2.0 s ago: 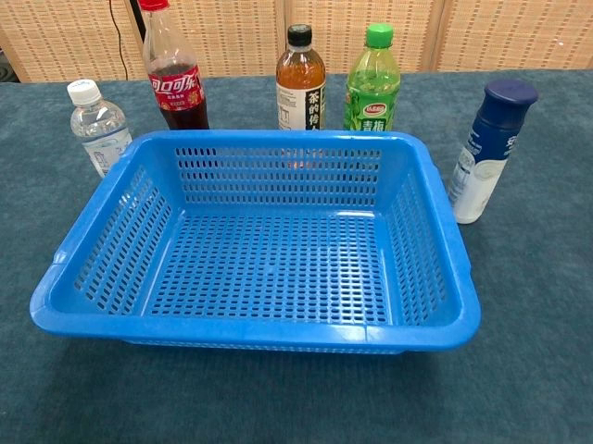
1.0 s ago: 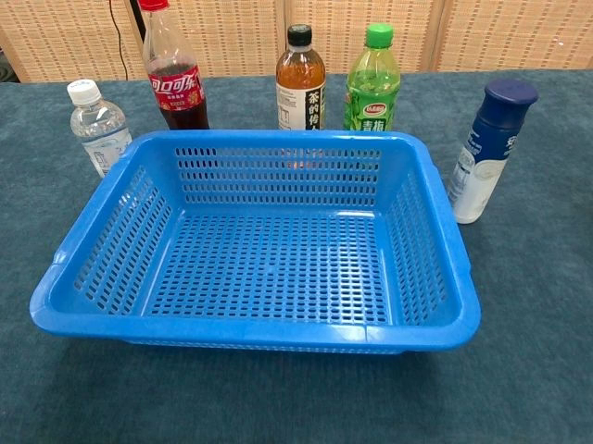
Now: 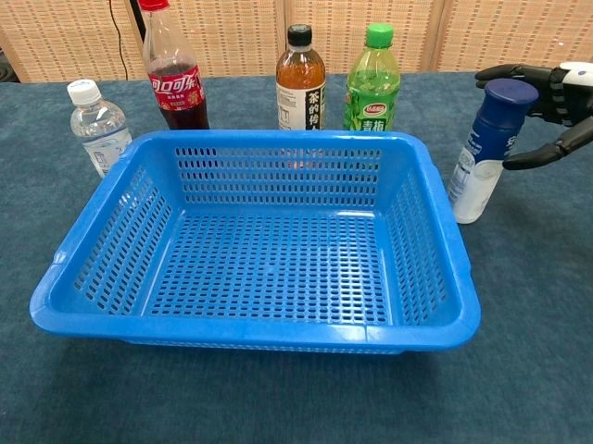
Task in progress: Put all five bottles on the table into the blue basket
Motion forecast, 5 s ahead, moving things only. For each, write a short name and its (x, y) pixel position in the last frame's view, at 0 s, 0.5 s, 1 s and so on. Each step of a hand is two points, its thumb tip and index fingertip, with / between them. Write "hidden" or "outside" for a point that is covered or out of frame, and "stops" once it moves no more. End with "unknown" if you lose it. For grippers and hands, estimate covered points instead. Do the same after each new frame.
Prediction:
blue and white yogurt bottle: (488, 152) (497, 153) (513, 92) (451, 77) (379, 209) (335, 246) stops
clear water bottle with white cap: (107, 145) (107, 145) (107, 145) (107, 145) (107, 145) (107, 145) (107, 145) (107, 145) (107, 145) (109, 144) (66, 95)
left robot hand: outside outside outside outside outside outside outside outside (102, 191)/(116, 105) (118, 172)/(133, 111) (90, 115)/(95, 71)
right robot hand: (504, 164)/(476, 77) (489, 165)/(488, 106) (513, 100)/(506, 43) (468, 76)/(444, 24) (373, 241)/(350, 143) (462, 268)/(369, 130) outside outside outside outside outside

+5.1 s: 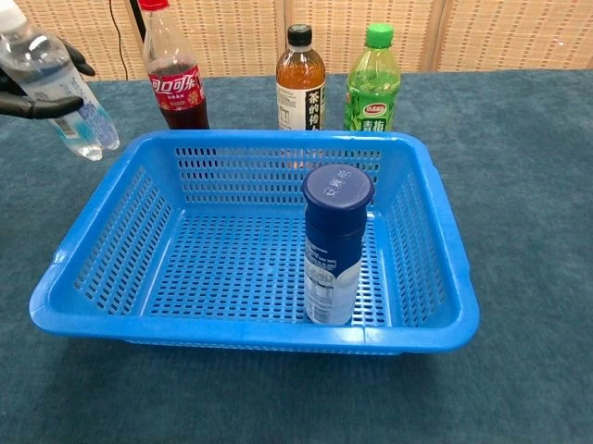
clear water bottle with white cap: (55, 83) (80, 84) (168, 186) (209, 252) stops
cola bottle with red cap: (178, 91) (178, 91) (178, 91) (178, 91) (178, 91) (178, 91) (178, 91) (179, 89) (179, 70) (156, 3) (156, 69)
left robot hand: (82, 102)/(84, 60) (88, 101)/(119, 49) (175, 235)/(223, 145) (195, 313)/(260, 181) outside outside (120, 93)/(116, 20) (186, 101)/(189, 41) (178, 74)/(195, 40) (93, 0)/(153, 0) (151, 77)/(200, 32)

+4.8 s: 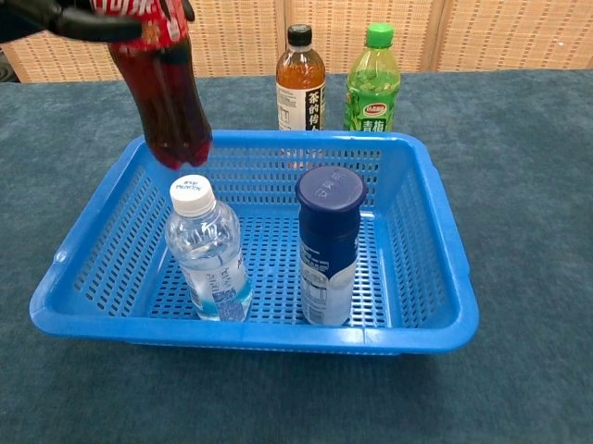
cola bottle with red cap: (148, 35) (165, 118) (153, 162) (140, 163) (147, 167) (152, 168) stops
green tea bottle with green cap: (371, 100) (371, 100) (371, 100) (371, 100) (371, 100) (371, 100) (371, 100) (373, 94) (383, 62) (405, 19) (425, 35)
left robot hand: (140, 30)/(185, 0) (166, 142)/(220, 74) (155, 175)/(207, 71) outside outside outside outside outside outside outside outside
right robot hand: outside outside outside outside (531, 112)/(504, 14) (466, 117)/(442, 29) (390, 113)/(377, 38) (353, 99)/(355, 42) (358, 53)/(369, 28) (374, 0)/(385, 0) outside

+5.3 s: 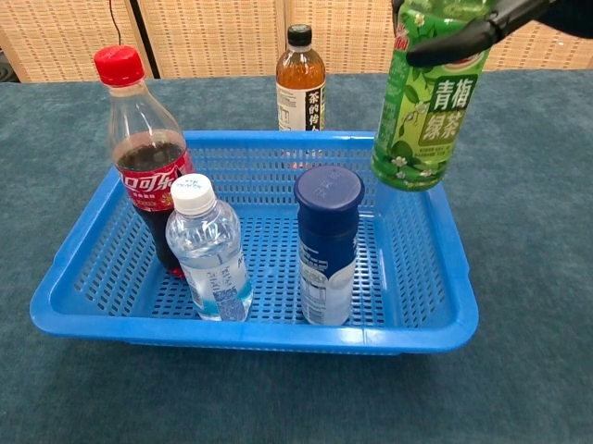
blue and white yogurt bottle: (328, 246) (328, 246) (249, 291) (238, 311) stops
clear water bottle with white cap: (209, 252) (209, 252) (209, 253) (208, 228) stops
green tea bottle with green cap: (434, 71) (401, 120) (332, 203) stops
amber tea bottle with black cap: (301, 99) (301, 99) (301, 99) (301, 99) (301, 99) (301, 99) (301, 97) (301, 80) (311, 22) (330, 34) (347, 93)
right robot hand: (409, 57)/(396, 0) (370, 133)/(358, 67) (403, 153)/(340, 9) (443, 43)/(417, 0) (410, 80)/(395, 7) (345, 102)/(339, 36) (309, 95)/(310, 41) (290, 68)/(294, 33) (308, 0)/(305, 0) (331, 16)/(317, 0) (348, 86)/(326, 36)

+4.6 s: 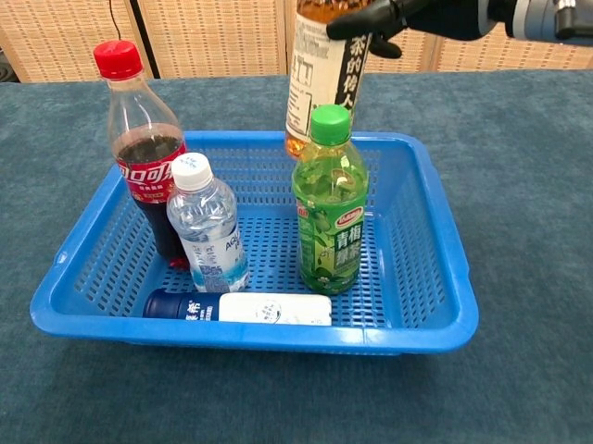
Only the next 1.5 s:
green tea bottle with green cap: (330, 201) (330, 201) (317, 211) (311, 212)
amber tea bottle with black cap: (328, 54) (351, 103) (368, 176) (369, 191)
right robot hand: (328, 31)/(315, 0) (353, 100)/(329, 45) (401, 114)/(348, 18) outside

